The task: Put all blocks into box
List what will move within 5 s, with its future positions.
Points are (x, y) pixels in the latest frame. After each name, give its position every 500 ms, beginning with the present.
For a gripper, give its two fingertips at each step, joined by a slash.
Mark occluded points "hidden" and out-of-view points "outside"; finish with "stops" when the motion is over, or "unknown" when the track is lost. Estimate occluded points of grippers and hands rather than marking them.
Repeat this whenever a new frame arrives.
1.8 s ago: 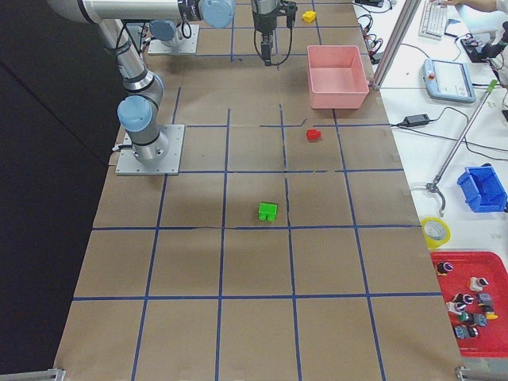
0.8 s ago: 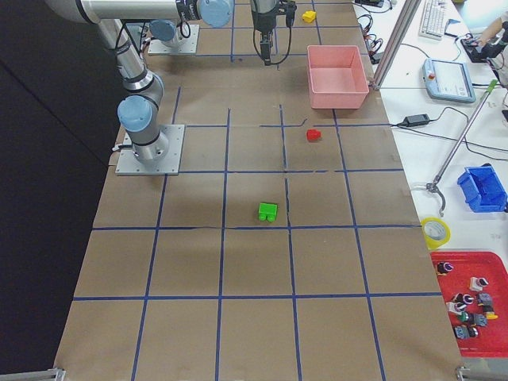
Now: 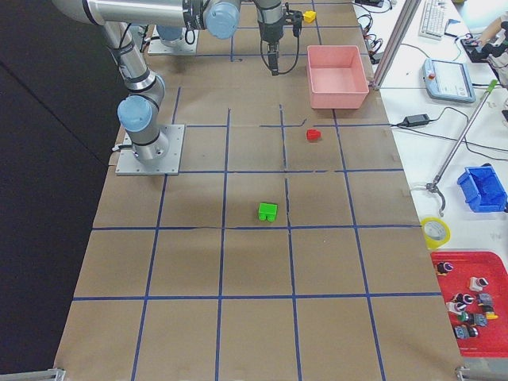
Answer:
green block: (268, 212) (268, 212) (268, 212) (268, 212) (268, 212) (268, 212) (268, 212) (268, 212) (267, 211) (266, 210) (277, 189)
robot's left gripper: outside outside outside outside outside/(271, 3) (271, 9)/(269, 17) (268, 14)/(265, 21) (268, 15)/(265, 22) (268, 16)/(266, 23) (269, 17)/(267, 22) (274, 9)/(273, 14)
robot's right gripper: (276, 57)/(275, 74) (283, 79)/(283, 97) (281, 122)/(279, 142) (285, 164)/(282, 184) (279, 177)/(276, 197) (268, 190)/(266, 210) (271, 202)/(269, 222) (270, 204)/(268, 223) (270, 205)/(267, 222) (268, 205)/(266, 219) (269, 194)/(267, 208)

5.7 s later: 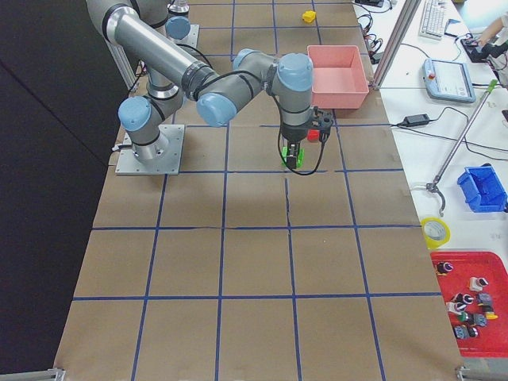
green block: (293, 156) (305, 142) (318, 127) (330, 114) (342, 100) (347, 90) (349, 81) (350, 73) (349, 68) (348, 68) (348, 77)
blue block: hidden hidden (340, 44) (335, 52) (329, 65) (326, 70) stops
robot's left gripper: outside outside/(319, 1) (334, 27)/(337, 34) (333, 51)/(336, 58) (335, 36)/(340, 46) outside/(338, 8) outside outside outside outside outside
robot's right gripper: (294, 154)/(292, 169) (303, 138)/(300, 153) (318, 122)/(315, 138) (339, 111)/(335, 125) (352, 98)/(347, 111) (348, 81)/(343, 92) (351, 79)/(347, 89) (353, 71)/(349, 80) (354, 63)/(351, 71) (350, 63)/(347, 71) (351, 56)/(346, 68)

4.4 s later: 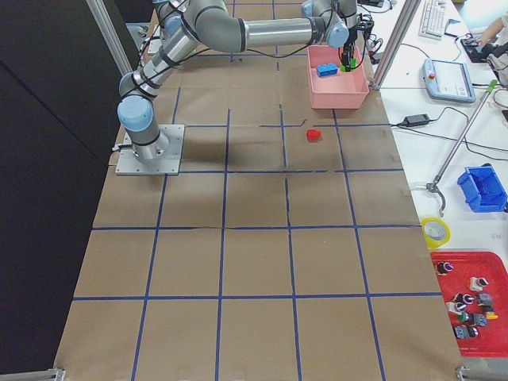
green block: (348, 65) (348, 75) (348, 84) (348, 90) stops
robot's left gripper: outside outside (306, 2)/(320, 4) (302, 13)/(315, 16) (300, 14)/(313, 17) (302, 13)/(315, 16) (302, 16)/(314, 18) (304, 18)/(314, 20) (305, 19)/(314, 20) (308, 10)/(316, 10) outside
robot's right gripper: (351, 64)/(348, 72) (351, 59)/(347, 69) (350, 49)/(346, 61) (343, 43)/(338, 54) (339, 50)/(334, 60) (330, 79)/(324, 92) (314, 113)/(309, 127) (299, 114)/(300, 129) (305, 120)/(307, 135) (312, 124)/(314, 139) (313, 124)/(315, 139)

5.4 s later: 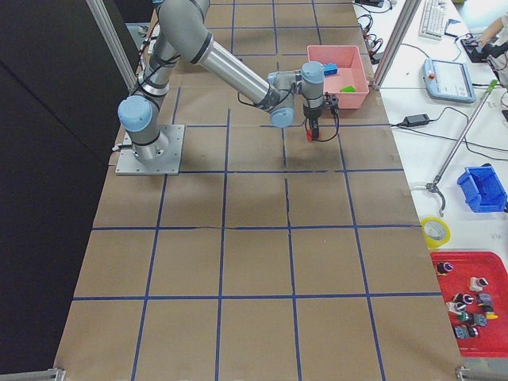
red block: (313, 135) (313, 135) (314, 135) (317, 128) (329, 110) (341, 91) (349, 76) (356, 63) (349, 60) hidden hidden
yellow block: hidden (320, 1) (327, 19) (335, 43) (334, 58) (334, 72) (333, 78) stops
robot's left gripper: outside (315, 2)/(323, 5) (328, 25)/(333, 30) (333, 48)/(337, 55) (333, 50)/(339, 58) (334, 26)/(342, 34) outside outside outside outside outside
robot's right gripper: (311, 124)/(314, 139) (310, 128)/(312, 140) (308, 133)/(309, 139) (312, 128)/(313, 133) (322, 111)/(323, 117) (333, 89)/(334, 95) (349, 71)/(349, 77) (351, 62)/(351, 68) (345, 61)/(345, 66) (335, 58)/(336, 64) (338, 49)/(339, 63)

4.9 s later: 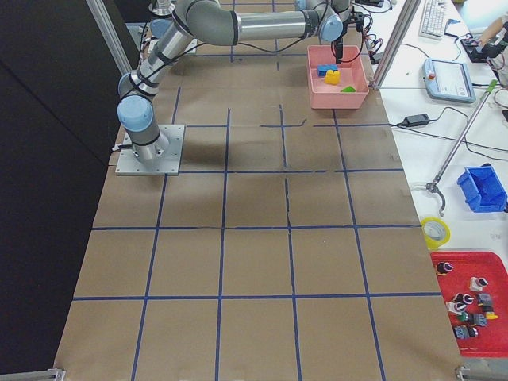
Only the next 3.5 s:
robot's right gripper: (337, 50)/(338, 63) (335, 51)/(336, 65) (311, 68)/(310, 83) (302, 64)/(300, 80) (286, 55)/(285, 71) (276, 45)/(277, 61) stops

